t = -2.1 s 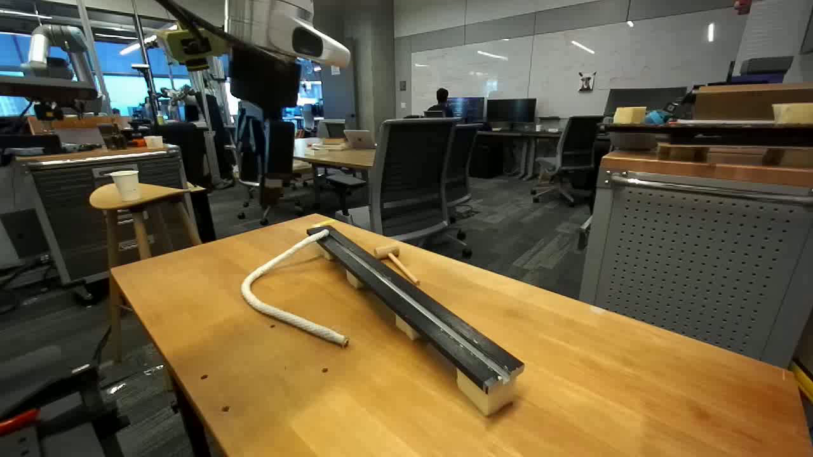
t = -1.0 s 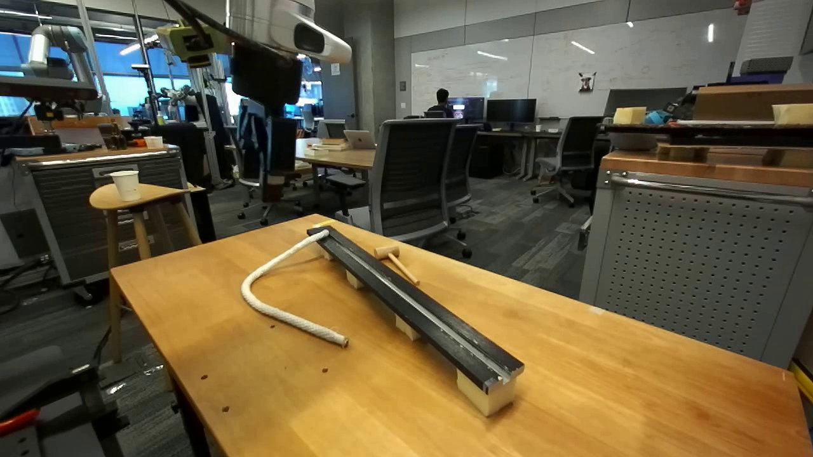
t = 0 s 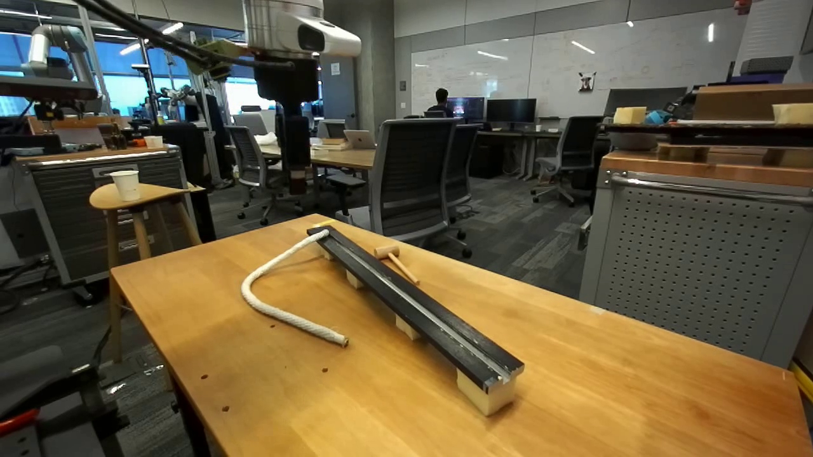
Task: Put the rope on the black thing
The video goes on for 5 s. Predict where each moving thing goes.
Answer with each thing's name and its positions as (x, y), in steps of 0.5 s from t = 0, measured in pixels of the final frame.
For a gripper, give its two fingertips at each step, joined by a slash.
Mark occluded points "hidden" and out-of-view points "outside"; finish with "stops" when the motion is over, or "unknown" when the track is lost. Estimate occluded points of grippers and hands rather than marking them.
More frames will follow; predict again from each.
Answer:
white rope: (283, 292) (283, 292) (283, 292) (283, 292) (283, 292) (283, 292) (283, 292) (283, 292) (285, 292) (288, 292) (303, 291)
gripper: (299, 194)/(290, 174) (312, 231)/(319, 214) (308, 275)/(319, 254) (315, 289)/(323, 263) (325, 305)/(331, 276) (334, 309)/(342, 278) (334, 334)/(342, 301) (333, 348)/(341, 318) (337, 343)/(340, 332) (345, 339)/(346, 335) (372, 324)/(373, 320)

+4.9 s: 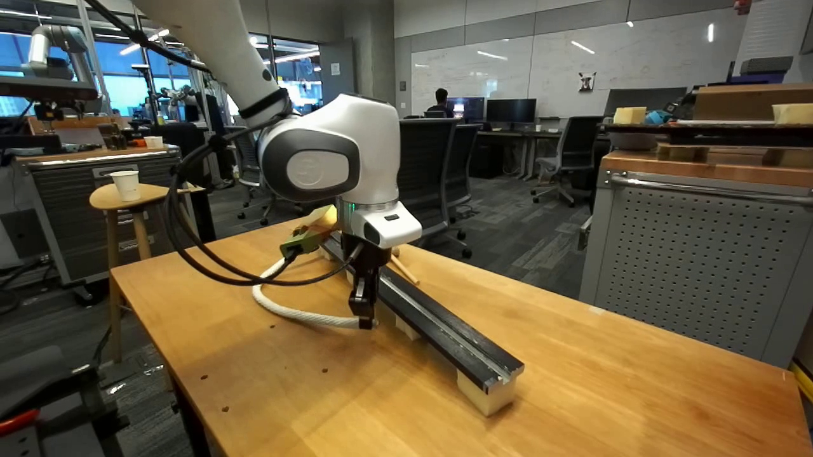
white rope: (300, 292) (326, 288) (352, 284) (373, 283) (390, 285) (408, 287) (405, 288) (401, 286) (401, 287) (409, 296) (414, 301)
gripper: (367, 327)/(368, 323) (415, 300)/(417, 296) (444, 294)/(446, 290) (473, 298)/(475, 294) (496, 313)/(499, 309) (484, 325)/(488, 321) (470, 331)/(476, 327) (460, 331)/(466, 329) (459, 332)/(465, 329) (466, 349)/(472, 347) (485, 362)/(491, 360)

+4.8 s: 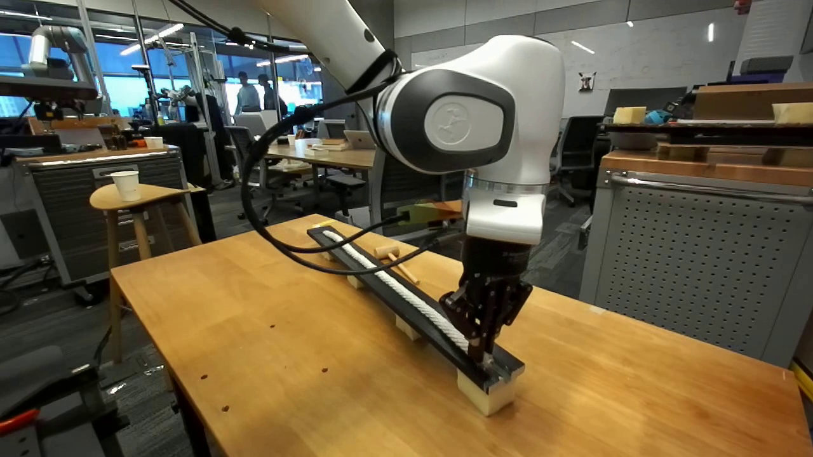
gripper: (477, 360)/(483, 358) (494, 362)/(499, 359) (497, 362)/(502, 359) (501, 364)/(518, 354) (503, 367)/(537, 343) (499, 364)/(538, 336) (500, 359)/(525, 341) (513, 353)/(514, 352) (514, 354)/(514, 354) (507, 359)/(508, 359) (494, 374)/(495, 374)

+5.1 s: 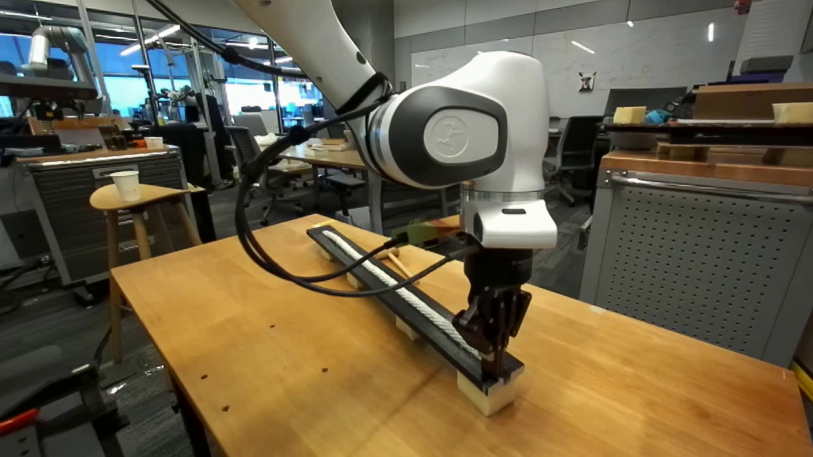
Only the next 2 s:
gripper: (493, 375)/(494, 375) (490, 373)/(507, 359) (485, 343)/(518, 313) (473, 314)/(487, 282) (450, 278)/(445, 248)

